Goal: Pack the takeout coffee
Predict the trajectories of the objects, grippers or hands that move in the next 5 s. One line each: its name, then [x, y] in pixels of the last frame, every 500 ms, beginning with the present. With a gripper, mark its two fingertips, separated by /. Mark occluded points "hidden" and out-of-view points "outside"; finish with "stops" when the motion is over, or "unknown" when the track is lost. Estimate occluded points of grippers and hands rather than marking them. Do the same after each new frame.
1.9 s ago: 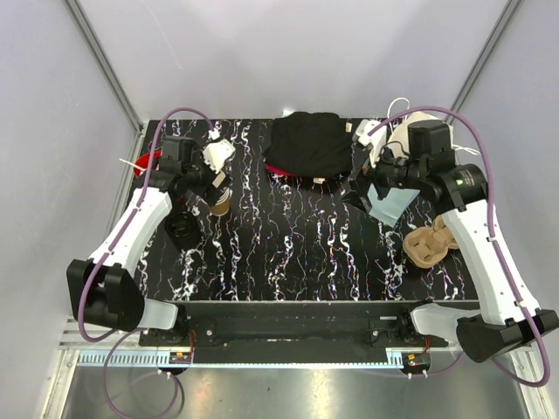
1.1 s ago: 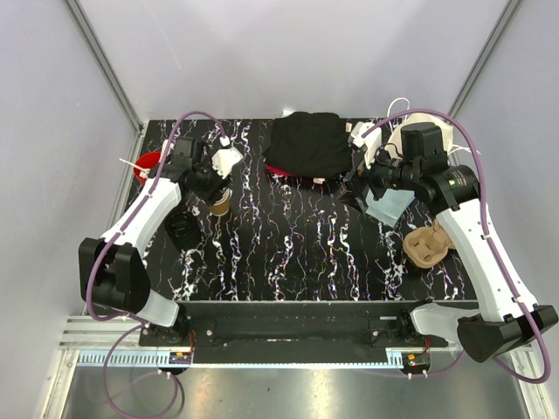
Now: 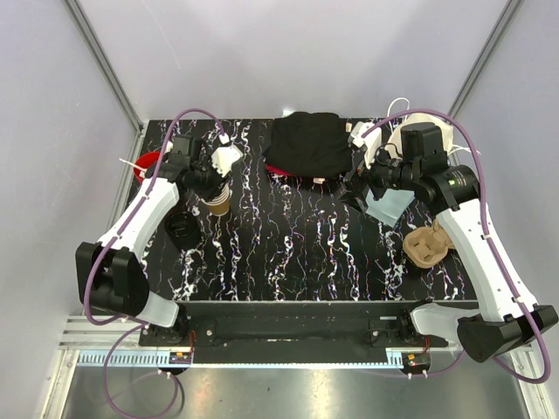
brown paper cup: [214, 188] [214, 186] [213, 184] [213, 178] [216, 165] [245, 178] [282, 207] [299, 222] [303, 224] stops
robot's left gripper: [215, 187]/[220, 194] [217, 189]/[219, 192] [218, 191]/[218, 191] [218, 182]/[218, 182] [217, 160]/[217, 160] [252, 182]/[252, 182] [285, 214]/[285, 214] [301, 235]/[301, 235] [308, 228]/[308, 228] stops
robot's right gripper: [338, 199]/[356, 172] [338, 199]/[356, 172] [338, 199]/[355, 172] [338, 199]/[355, 172] [338, 197]/[356, 171] [346, 180]/[370, 156] [381, 154]/[417, 136] [388, 157]/[426, 140] [386, 158]/[423, 141] stops

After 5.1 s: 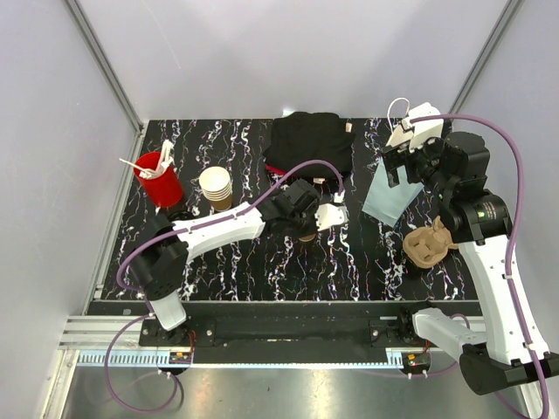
robot's left gripper: [310, 231]/[310, 231] [308, 224]/[310, 235] [276, 189]/[287, 221] [212, 184]/[233, 210] [183, 208]/[204, 227] [180, 221]/[193, 233] [182, 228]/[192, 237] [184, 231]/[192, 238] [186, 232]/[190, 236] stops
robot's right gripper: [385, 160]/[422, 143] [385, 160]/[422, 143] [384, 161]/[420, 143] [380, 162]/[415, 145] [377, 166]/[411, 148] [375, 166]/[409, 148] stops

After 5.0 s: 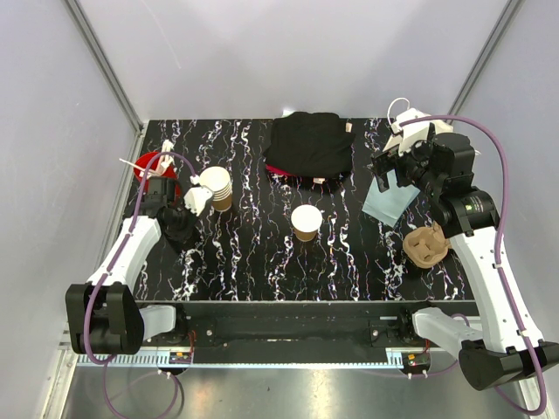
black cup lid: [178, 223] [178, 223] [178, 223] [178, 223] [178, 223] [178, 223] [178, 223] [178, 223] [178, 223] [177, 222] [180, 212]
robot's left gripper: [188, 234]/[190, 235] [187, 233]/[190, 235] [187, 233]/[191, 236] [186, 230]/[190, 233] [186, 230]/[190, 233] [188, 232]/[190, 234] [188, 231]/[189, 232] [187, 229]/[189, 230] [187, 229]/[189, 230] [186, 225]/[187, 226] [186, 213]/[188, 214]
robot's right gripper: [373, 167]/[406, 150] [373, 167]/[406, 150] [373, 167]/[406, 150] [373, 167]/[405, 150] [373, 167]/[405, 150] [373, 167]/[405, 150] [373, 167]/[405, 150] [373, 167]/[405, 150] [373, 167]/[405, 150] [371, 168]/[403, 151] [355, 179]/[381, 156]

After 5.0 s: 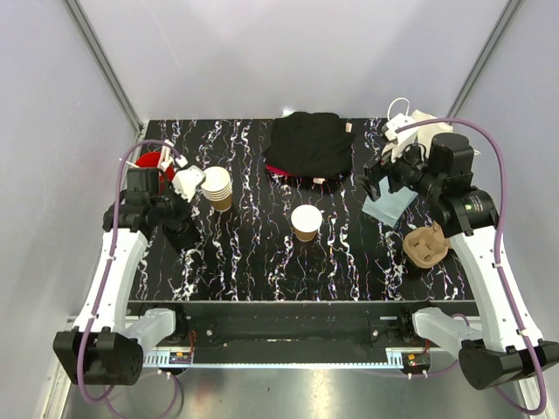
black cup lid: [177, 212] [203, 205] [231, 212] [252, 220] [250, 222] [249, 222] [247, 227] [248, 243] [249, 253] [254, 252] [256, 248]
robot's left gripper: [186, 213]/[187, 214] [203, 213]/[205, 215] [234, 228]/[234, 230] [250, 232]/[250, 234] [253, 233]/[253, 236] [254, 231]/[253, 233] [252, 220]/[248, 242] [242, 231]/[241, 257] [240, 243]/[245, 271] [250, 240]/[258, 267] [255, 242]/[263, 263]
robot's right gripper: [357, 177]/[383, 155] [331, 195]/[344, 165] [302, 232]/[300, 197] [278, 250]/[268, 213] [269, 242]/[261, 206] [262, 233]/[259, 220] [260, 231]/[258, 221] [274, 240]/[271, 224] [296, 220]/[297, 193] [304, 217]/[306, 189] [307, 220]/[310, 191]

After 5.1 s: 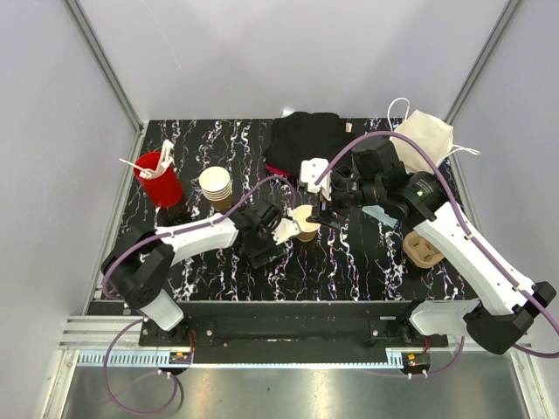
black cup lid: [256, 248] [257, 245] [258, 215] [266, 193] [272, 202] [272, 207] stops
robot's left gripper: [255, 243]/[263, 263] [256, 251]/[259, 258] [259, 248]/[260, 250] [260, 199]/[260, 201] [265, 217]/[265, 219] [266, 218]/[265, 220] [264, 219]/[263, 222] [267, 201]/[262, 224] [274, 201]/[276, 230] stops
robot's right gripper: [307, 220]/[310, 191] [308, 220]/[310, 191] [310, 216]/[312, 185] [304, 196]/[309, 158] [288, 203]/[283, 165] [284, 215]/[274, 187] [279, 210]/[276, 201] [283, 218]/[280, 210] [281, 211]/[280, 203] stops

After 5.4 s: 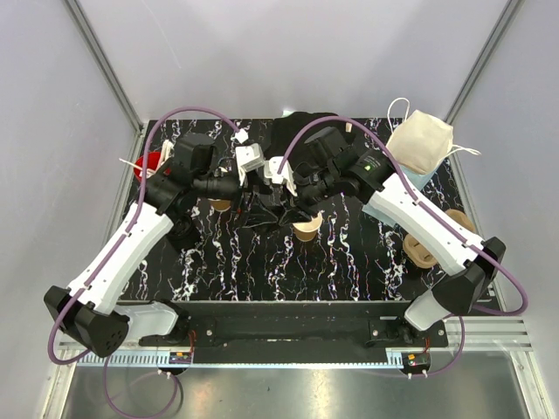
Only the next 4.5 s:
black cup lid: [273, 212] [273, 210] [273, 209] [264, 194] [254, 184] [250, 180] [249, 178] stops
robot's left gripper: [272, 193]/[278, 218] [272, 197]/[277, 220] [274, 207]/[275, 215] [269, 196]/[271, 200] [259, 178]/[262, 179] [258, 176]/[260, 176] [257, 175]/[259, 175] stops
robot's right gripper: [280, 223]/[280, 215] [281, 218]/[281, 210] [281, 217]/[281, 209] [288, 215]/[290, 185] [290, 220]/[291, 191] [271, 222]/[270, 197] [260, 218]/[259, 197] [255, 208]/[255, 190] [254, 197]/[254, 190] [254, 191]/[254, 191]

